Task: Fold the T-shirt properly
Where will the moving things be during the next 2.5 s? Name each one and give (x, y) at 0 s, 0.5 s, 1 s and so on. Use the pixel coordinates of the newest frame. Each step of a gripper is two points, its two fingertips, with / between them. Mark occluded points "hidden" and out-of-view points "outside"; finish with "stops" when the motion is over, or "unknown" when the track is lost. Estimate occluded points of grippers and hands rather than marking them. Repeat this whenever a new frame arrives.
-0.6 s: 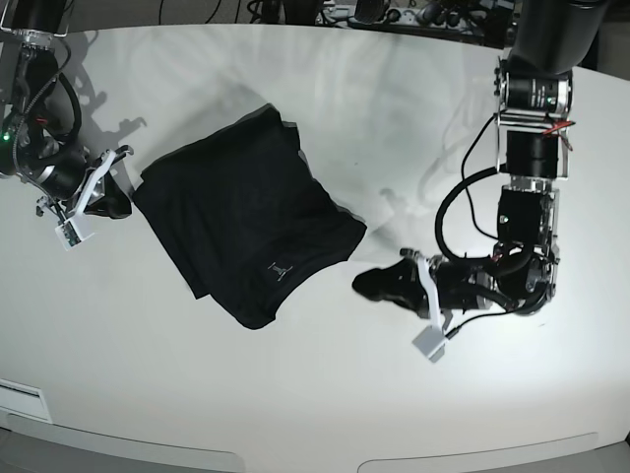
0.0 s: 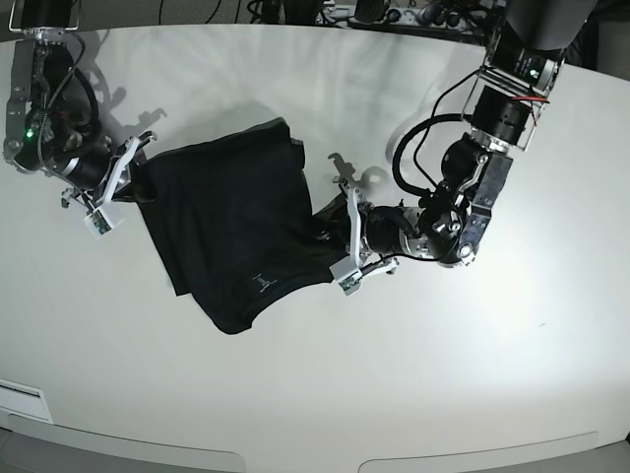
robot's left gripper: (319, 229)/(319, 229) (316, 264)/(316, 263) (359, 287)/(359, 286) (402, 129)/(402, 128) outside outside
robot's right gripper: (158, 201)/(157, 202) (161, 184)/(160, 184) (112, 189)/(111, 190) (107, 96)/(106, 97) outside outside

